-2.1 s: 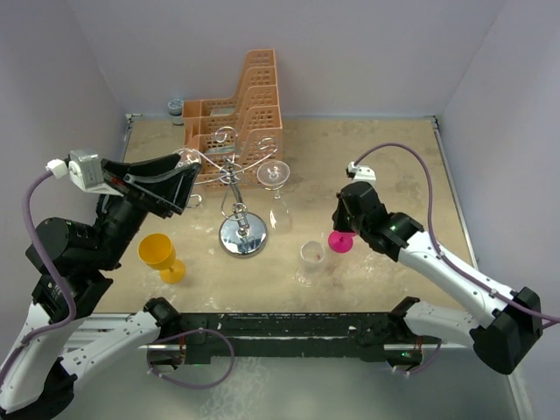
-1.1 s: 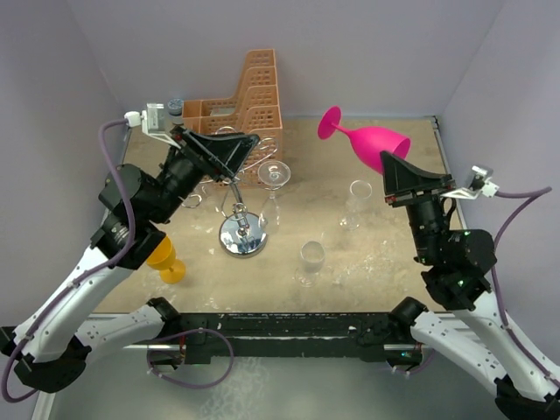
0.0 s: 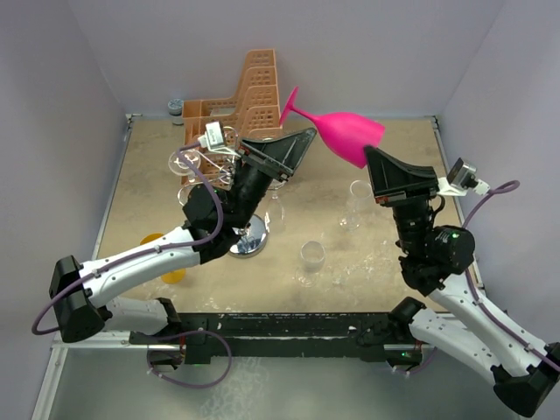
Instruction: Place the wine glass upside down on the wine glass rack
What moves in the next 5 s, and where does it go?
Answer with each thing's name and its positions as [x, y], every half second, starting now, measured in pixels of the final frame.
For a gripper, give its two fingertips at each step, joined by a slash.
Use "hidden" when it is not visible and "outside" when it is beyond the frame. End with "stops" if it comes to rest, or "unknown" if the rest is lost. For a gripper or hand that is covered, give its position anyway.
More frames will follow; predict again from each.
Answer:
pink wine glass: [341, 133] [332, 140] [329, 138] [326, 128] [328, 137] [332, 146] [335, 146] [335, 141] [326, 128] [311, 127] [295, 138]
robot's left gripper: [308, 129]/[311, 128] [304, 119]/[306, 117] [300, 115]/[300, 115] [311, 103]/[312, 103] [332, 121]/[333, 122] [341, 138]/[342, 139] [343, 142]/[344, 144] [328, 129]/[342, 146] [289, 111]/[310, 122] [211, 128]/[230, 130] [171, 153]/[188, 153]
robot's right gripper: [367, 143]/[367, 143] [357, 154]/[357, 154] [352, 163]/[352, 159] [366, 159]/[372, 160] [399, 134]/[408, 127] [351, 129]/[361, 128] [351, 137]/[354, 138] [355, 132]/[355, 132] [356, 115]/[356, 115] [315, 109]/[315, 109] [296, 116]/[296, 116]

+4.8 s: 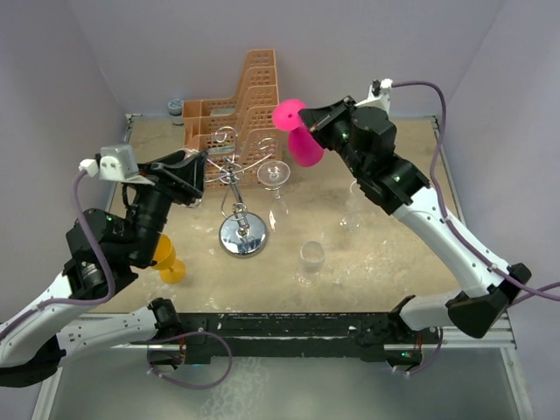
pink wine glass: [298, 134] [288, 146] [279, 152] [273, 152] [268, 157] [268, 162] [274, 164] [283, 162] [285, 158] [279, 159] [272, 162]
robot's left gripper: [186, 149]/[204, 150] [167, 155]/[184, 155] [166, 156]/[183, 155] [164, 156]/[182, 155] [163, 157]/[180, 155] [164, 157]/[182, 155] [168, 157]/[186, 155] stops
robot's right gripper: [303, 111]/[303, 111] [289, 129]/[289, 129] [278, 127]/[278, 127] [270, 128]/[270, 128] [263, 133]/[263, 133] [265, 139]/[265, 139] [273, 139]/[273, 139] [281, 138]/[281, 138] [282, 135]/[282, 135] [275, 127]/[283, 133] [278, 117]/[291, 125]

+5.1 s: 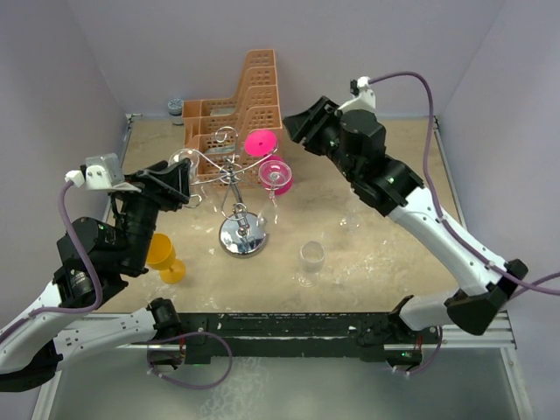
clear wine glass: [356, 203] [356, 203] [356, 203] [357, 200] [361, 183] [371, 161] [372, 148] [362, 148] [355, 144] [332, 151] [294, 183]
robot's left gripper: [169, 159]/[188, 158] [157, 165]/[176, 165] [157, 172]/[176, 172] [169, 170]/[188, 170] [204, 158]/[223, 162] [286, 148]/[299, 150] [323, 142]/[332, 136] [338, 131]/[342, 126] [340, 118]/[341, 118] [324, 121]/[325, 120] [298, 154]/[299, 155]
robot's right gripper: [288, 118]/[302, 125] [342, 153]/[360, 159] [347, 179]/[361, 183] [354, 190]/[354, 190] [360, 179]/[360, 179] [379, 156]/[379, 156] [390, 157]/[390, 157] [384, 158]/[384, 158] [375, 162]/[376, 160] [363, 168]/[372, 165] [366, 159]/[380, 153]

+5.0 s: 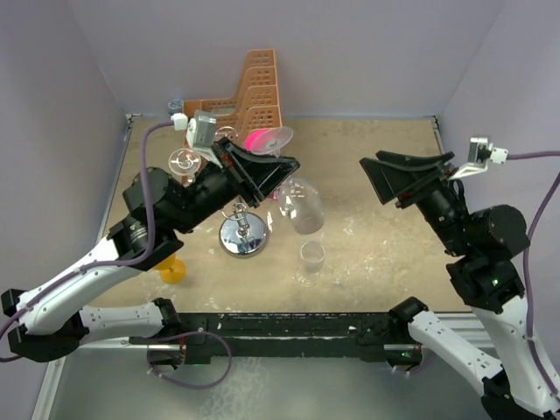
clear wine glass: [291, 186] [274, 216] [266, 231] [263, 233] [263, 233] [263, 233] [263, 233] [264, 229] [262, 228] [258, 227] [253, 221]
robot's left gripper: [295, 159]/[296, 159] [275, 202]/[276, 203] [278, 219]/[278, 220] [275, 221]/[276, 222] [276, 222]/[276, 223] [269, 222]/[274, 231] [251, 218]/[260, 225] [240, 208]/[245, 206] [257, 206]/[263, 203] [259, 206]/[259, 206] [249, 198]/[250, 198]
robot's right gripper: [363, 156]/[377, 150] [314, 167]/[323, 158] [282, 196]/[284, 186] [278, 198]/[279, 194] [273, 207]/[273, 207] [273, 216]/[273, 216] [274, 215]/[274, 215] [275, 211]/[275, 211] [271, 211]/[272, 211] [271, 209]/[273, 212] [287, 197]/[293, 203]

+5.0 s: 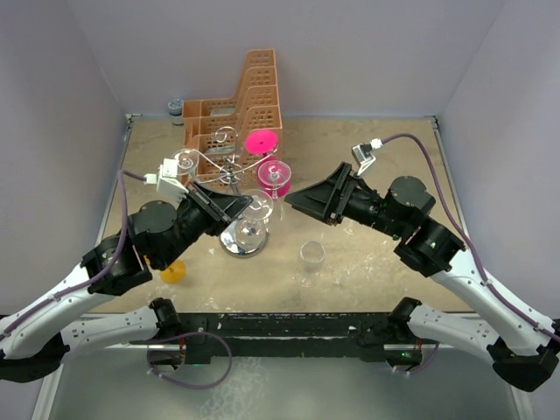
clear wine glass: [253, 220] [250, 213] [232, 207] [225, 214] [233, 220] [239, 219] [241, 218] [244, 222] [244, 221] [244, 222] [248, 230]
robot's left gripper: [249, 198]/[249, 197] [246, 189]/[247, 189] [225, 185]/[225, 185] [218, 191]/[218, 190] [231, 201]/[232, 200] [239, 202]/[239, 202] [243, 197]/[244, 197] [229, 192]/[235, 188] [220, 185]/[229, 182] [191, 175]/[202, 174] [171, 173]/[182, 172]
robot's right gripper: [287, 196]/[294, 202] [295, 200]/[303, 199] [293, 199]/[301, 195] [291, 199]/[300, 195] [291, 198]/[300, 194] [292, 196]/[301, 193] [292, 195]/[302, 192] [294, 192]/[304, 191] [300, 203]/[318, 202] [316, 232]/[331, 228] [316, 245]/[326, 241]

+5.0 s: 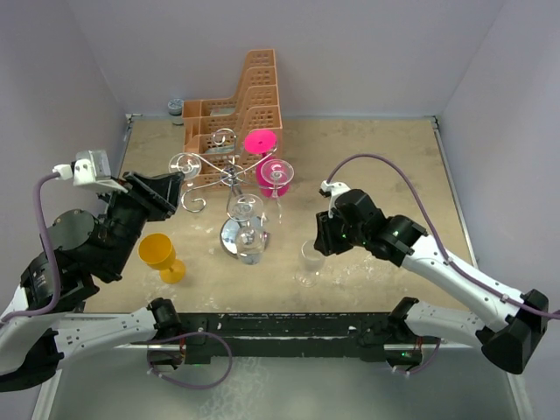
clear wine glass: [311, 262] [307, 247] [321, 211] [341, 164] [356, 126] [340, 137] [325, 141] [310, 138] [308, 146] [317, 161] [327, 172]
robot's left gripper: [170, 173]/[182, 172] [166, 174]/[178, 172] [171, 169]/[185, 167] [233, 156]/[248, 156] [289, 141]/[301, 138] [312, 123]/[319, 117] [320, 118]/[321, 117] [310, 114]/[311, 114] [309, 126]/[310, 126] [330, 153]/[331, 155] [343, 169]/[344, 171]
robot's right gripper: [316, 245]/[325, 242] [320, 238]/[322, 237] [335, 207]/[337, 207] [369, 153]/[371, 154] [377, 137]/[378, 137] [363, 146]/[363, 146] [349, 151]/[349, 150] [345, 159]/[351, 159] [354, 167]/[369, 169] [371, 147]/[381, 146] [342, 150]/[346, 149]

